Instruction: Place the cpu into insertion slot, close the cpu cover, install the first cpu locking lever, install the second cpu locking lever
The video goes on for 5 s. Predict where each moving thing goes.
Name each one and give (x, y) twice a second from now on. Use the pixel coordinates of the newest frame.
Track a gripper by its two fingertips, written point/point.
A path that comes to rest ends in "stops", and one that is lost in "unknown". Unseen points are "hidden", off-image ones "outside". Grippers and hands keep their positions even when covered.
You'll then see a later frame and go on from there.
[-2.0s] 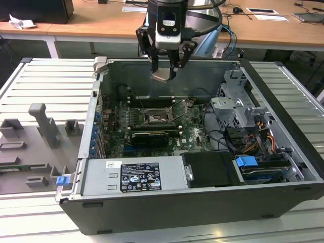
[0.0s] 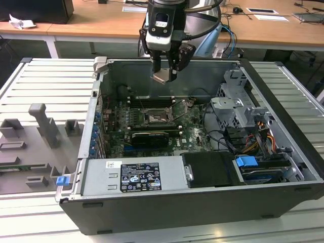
silver CPU chip: (163, 76) (163, 77) (163, 78) (163, 78) (163, 78) (163, 79) (163, 80) (164, 81) stops
gripper: (171, 82)/(158, 75) (171, 83)/(158, 75) (171, 84)/(158, 76) (171, 85)/(158, 77) (171, 85)/(159, 77) (171, 86)/(159, 77) (170, 88)/(161, 78) (170, 89)/(162, 79) stops

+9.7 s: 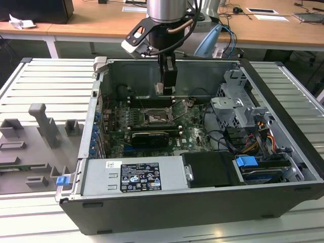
silver CPU chip: (165, 89) (165, 89) (165, 91) (164, 95) (164, 96) (163, 97) (163, 98) (162, 99) (162, 101) stops
gripper: (167, 97)/(165, 86) (167, 97)/(165, 86) (167, 98)/(165, 87) (167, 102)/(164, 92) (166, 103)/(164, 93) (165, 104)/(163, 93) (164, 105)/(163, 94) (164, 108)/(162, 97) (164, 109)/(162, 98) stops

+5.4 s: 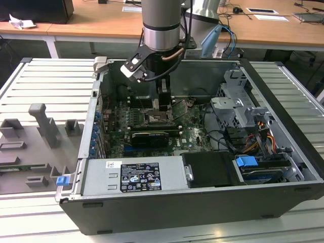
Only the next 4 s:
silver CPU chip: (161, 104) (161, 107) (160, 109) (159, 111) (158, 113) stops
gripper: (163, 112)/(162, 101) (163, 115)/(162, 104) (162, 117)/(160, 106) (160, 120)/(159, 109) (159, 120)/(158, 110) (159, 122)/(158, 112) stops

